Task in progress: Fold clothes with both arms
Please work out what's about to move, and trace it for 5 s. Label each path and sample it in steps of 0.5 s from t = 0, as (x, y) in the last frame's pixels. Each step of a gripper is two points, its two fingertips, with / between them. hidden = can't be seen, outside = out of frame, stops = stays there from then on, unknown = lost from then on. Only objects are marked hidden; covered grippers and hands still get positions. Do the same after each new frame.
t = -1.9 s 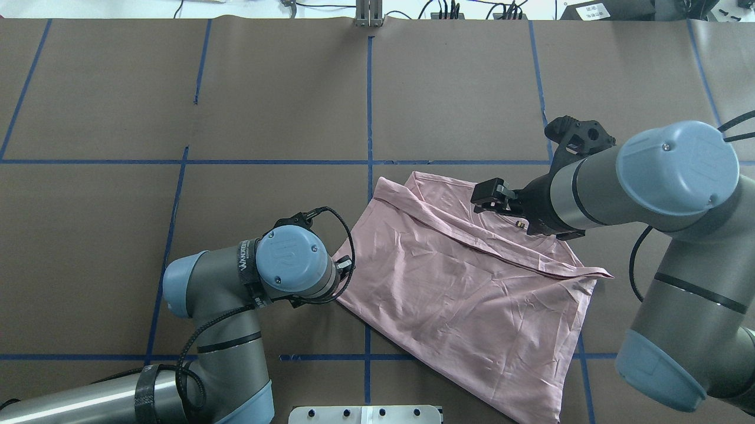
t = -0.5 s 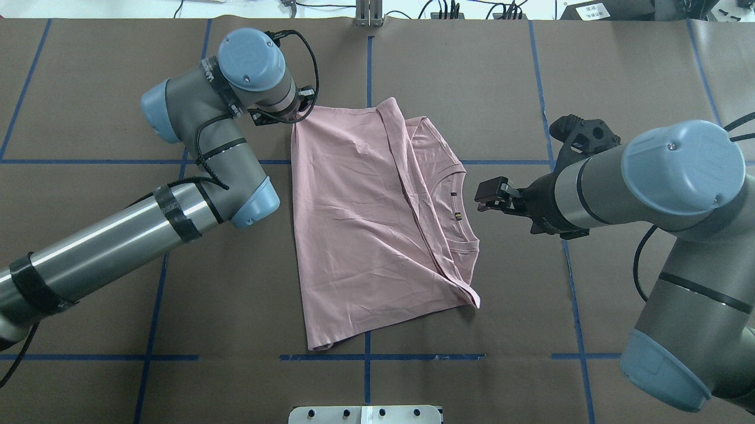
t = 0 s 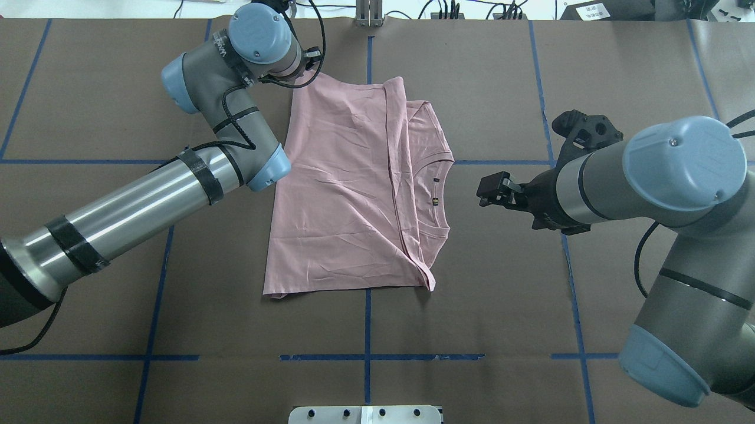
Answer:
robot's left gripper: (297, 74)/(299, 73) (279, 87)/(304, 78) (235, 155)/(273, 134) (241, 249)/(279, 221) (256, 301)/(293, 271) (254, 303)/(289, 274) (259, 299)/(286, 277) (275, 288)/(276, 287) stops
robot's right gripper: (484, 202)/(532, 222) (484, 197)/(532, 218) (484, 196)/(532, 216) (485, 196)/(532, 217) (485, 197)/(533, 217) (484, 196)/(532, 217) (485, 196)/(533, 216) (486, 196)/(533, 217) (463, 218)/(509, 239) (430, 248)/(471, 271) (417, 260)/(457, 281)

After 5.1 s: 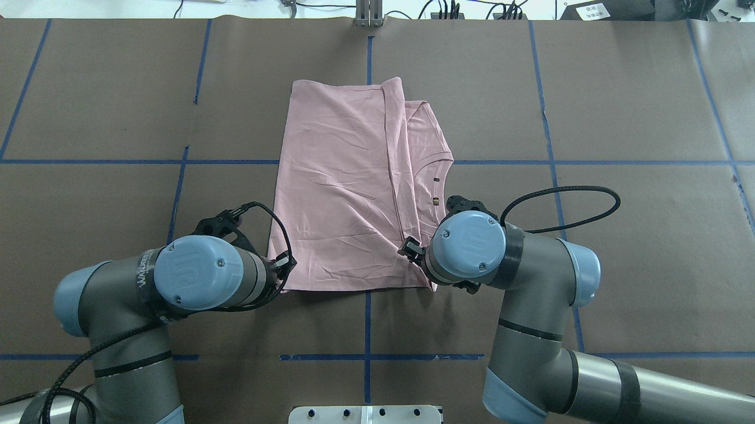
pink shirt: (356, 191) (356, 191) (357, 191) (359, 192) (360, 194) (359, 201) (357, 211) (356, 220) (356, 208) (357, 196) (356, 196)
robot's left gripper: (274, 282)/(275, 281) (273, 282)/(274, 282) (274, 283)/(275, 282) (273, 283)/(274, 282) (274, 283)/(275, 283) (280, 293)/(281, 293) (285, 353)/(286, 352) (278, 324)/(280, 323) (288, 214)/(289, 213) (264, 141)/(277, 133) (233, 123)/(270, 103)
robot's right gripper: (415, 259)/(454, 281) (404, 257)/(443, 278) (406, 258)/(443, 278) (416, 266)/(431, 274) (420, 269)/(422, 270) (417, 270)/(420, 271) (416, 307)/(419, 308) (413, 286)/(416, 287) (398, 204)/(400, 205) (392, 126)/(408, 137) (412, 85)/(445, 109)

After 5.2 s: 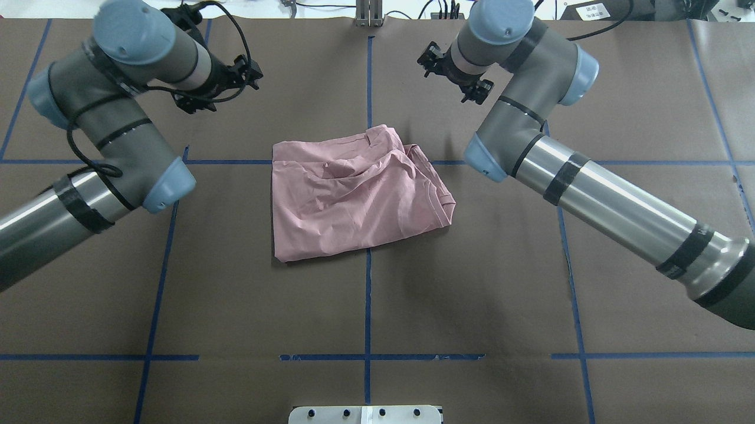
robot's left gripper: (213, 105)/(252, 86) (77, 44)/(127, 39) outside outside outside outside outside outside stops
robot's right gripper: (433, 75)/(467, 97) (565, 61)/(610, 68) outside outside outside outside outside outside stops

